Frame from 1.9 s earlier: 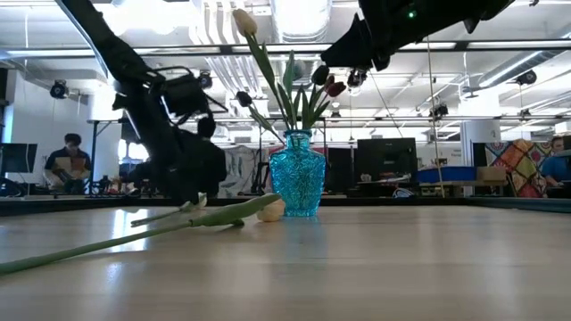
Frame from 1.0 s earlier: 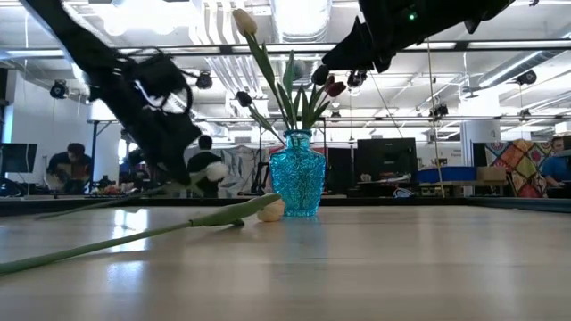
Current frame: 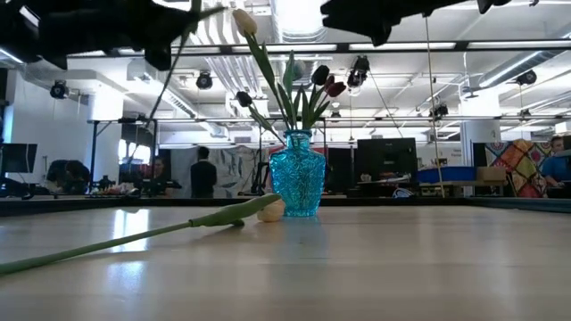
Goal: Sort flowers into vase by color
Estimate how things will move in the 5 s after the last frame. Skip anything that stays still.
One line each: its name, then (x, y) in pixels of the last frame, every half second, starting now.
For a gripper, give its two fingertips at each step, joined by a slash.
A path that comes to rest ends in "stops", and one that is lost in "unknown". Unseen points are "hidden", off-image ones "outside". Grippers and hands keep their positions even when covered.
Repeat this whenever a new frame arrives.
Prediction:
white tulip: (175, 62) (182, 56) (221, 52) (239, 44) (250, 33) (300, 17) (315, 28) (310, 50) (303, 74) (304, 78) (304, 87)
robot's left gripper: (198, 16)/(198, 16) outside outside outside (266, 9)/outside (243, 32)/(237, 18) (229, 48)/(223, 33) (230, 61)/(225, 46) (228, 87)/(223, 72) (231, 146)/(230, 138) (240, 195)/(242, 184)
robot's right gripper: (321, 9)/(322, 20) outside outside outside outside outside outside outside (295, 32)/(295, 32) (293, 24)/(300, 32) (291, 39)/(300, 49)

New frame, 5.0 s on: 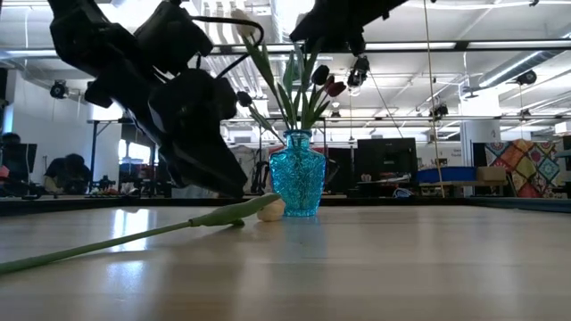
white tulip: (304, 87) (312, 96) (318, 93) (323, 95) stops
peach tulip: (174, 228) (174, 228) (174, 228) (176, 228) (173, 210) (157, 166) (171, 106) (216, 51) (232, 35) (232, 33) (241, 32)
robot's left gripper: (240, 195)/(242, 184) (234, 199)/(240, 186) (231, 202)/(238, 188) (239, 217)/(247, 209) (244, 220)/(245, 220) (217, 167)/(217, 167) (224, 56)/(224, 56) outside outside outside outside
robot's right gripper: (291, 39)/(300, 49) (291, 56)/(304, 68) (317, 49)/(329, 55) (332, 28)/(343, 36) (340, 13)/(349, 22) outside (366, 24)/(367, 27) outside/(320, 13) outside outside outside

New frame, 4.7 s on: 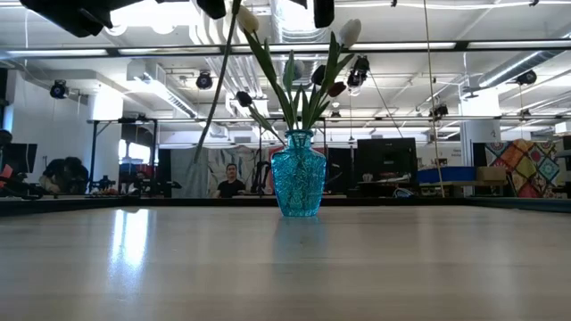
peach tulip: (232, 32) (247, 32) (262, 31) (278, 28) (295, 20) (299, 20) (301, 22) (302, 45) (297, 75) (295, 86) (296, 87)
robot's left gripper: outside outside outside (212, 16)/outside (214, 46)/(210, 35) (224, 74)/(222, 70) (206, 67)/(206, 67) (202, 70)/(202, 70) (189, 66)/(189, 66) stops
robot's right gripper: outside outside (266, 2)/(267, 2) outside outside (302, 4)/(302, 4) outside (305, 14)/(305, 14) (291, 42)/(291, 43) (292, 40)/(299, 46) (300, 28)/(307, 34)

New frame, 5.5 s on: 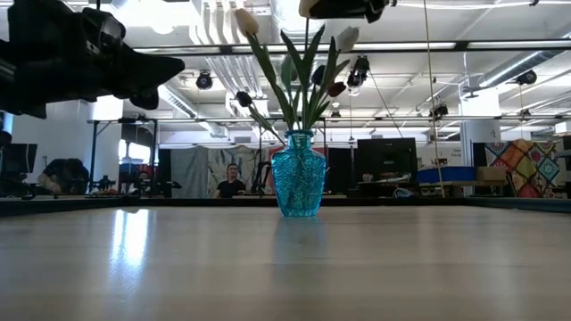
white tulip: (323, 97) (337, 107) (394, 155) (429, 202) (432, 200) (439, 201) (442, 202) (443, 202) (433, 201) (420, 200) (416, 160)
peach tulip: (303, 84) (331, 95) (358, 103) (370, 124) (383, 177) (390, 200) (391, 201) (391, 201) (383, 200) (374, 198) (373, 173)
peach tulip: (275, 88) (298, 94) (395, 139) (482, 207) (482, 207) (482, 207) (482, 207) (482, 207) (479, 206) (474, 205) (403, 201)
white tulip: (292, 111) (292, 109) (383, 149) (464, 205) (464, 205) (464, 205) (464, 205) (464, 205) (459, 204) (453, 204) (406, 194)
blue glass vase: (298, 174) (298, 178) (309, 185) (305, 193) (295, 193) (291, 193) (291, 193) (291, 193) (288, 193) (284, 193) (290, 189)
robot's left gripper: (184, 66)/(184, 66) (178, 70)/(178, 70) (177, 67)/(177, 67) (177, 69)/(177, 69) (179, 78)/(179, 78) (181, 89)/(181, 89) (193, 113)/(193, 113) (244, 138)/(244, 138) (252, 138)/(252, 138) (240, 150)/(240, 150) (236, 150)/(236, 150)
robot's right gripper: (311, 15)/(312, 16) (359, 51)/(359, 51) (387, 44)/(387, 45) (386, 51)/(386, 52) (406, 99)/(404, 109) (422, 86)/(420, 101) (372, 114)/(375, 119) (344, 152)/(345, 152) (318, 175)/(324, 173) (303, 193)/(305, 186) (305, 182)/(306, 181)

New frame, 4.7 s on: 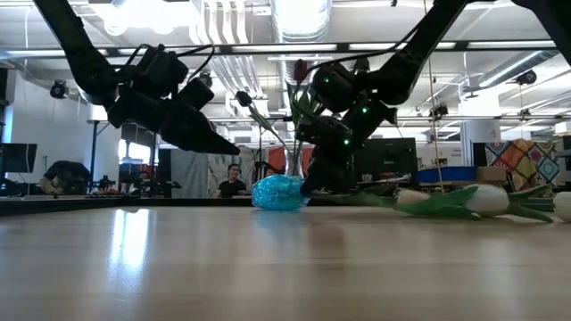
white tulip: (415, 200) (417, 133) (416, 77) (399, 64) (395, 56) (404, 60) (443, 68) (443, 72) stops
peach tulip: (370, 198) (375, 156) (382, 117) (394, 90) (402, 78) (402, 79) (397, 82) (400, 83) (404, 85) stops
peach tulip: (473, 205) (356, 198) (263, 186) (260, 158) (257, 147) (240, 156) (200, 200) (203, 203) stops
white tulip: (451, 203) (376, 187) (318, 160) (325, 87) (331, 54) (313, 75) (249, 171) (244, 188) stops
blue glass vase: (282, 193) (295, 186) (311, 180) (343, 176) (368, 174) (376, 173) (372, 174) stops
robot's left gripper: (238, 152)/(238, 152) (234, 149)/(234, 149) (234, 147)/(234, 147) (234, 143)/(234, 143) (233, 140)/(233, 140) (233, 139)/(233, 139) (232, 140)/(232, 140) (232, 141)/(232, 141) (231, 142)/(231, 142) (225, 136)/(225, 136) (215, 138)/(215, 138)
robot's right gripper: (302, 192)/(303, 190) (310, 172)/(311, 172) (327, 154)/(328, 155) (353, 149)/(354, 150) (372, 143)/(373, 144) (381, 144)/(383, 145) (369, 142)/(379, 150) (364, 132)/(375, 142) (360, 118)/(369, 127) (358, 86)/(361, 91) (345, 49)/(345, 56)

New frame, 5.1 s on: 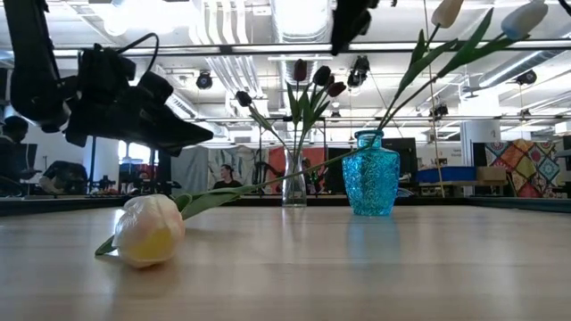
white tulip: (448, 72) (448, 72) (448, 72) (443, 77) (442, 78) (441, 79) (440, 80) (440, 80) (439, 80) stops
peach tulip: (205, 202) (205, 202) (205, 202) (194, 215) (190, 222) (189, 223) (189, 223) (189, 223) (184, 222) (157, 218) (123, 225)
white tulip: (245, 188) (245, 188) (245, 188) (243, 200) (245, 211) (245, 213) (245, 213) (246, 213) (246, 207) (238, 174) (247, 99)
robot's right gripper: (335, 44)/(335, 54) (300, 77)/(297, 87) (288, 156)/(280, 154) (290, 188)/(281, 180) (286, 188)/(284, 187) (239, 186)/(242, 184) (238, 202)/(241, 200) (241, 209)/(243, 207) (241, 218)/(245, 215) (234, 193)/(234, 193) (237, 90)/(237, 90)

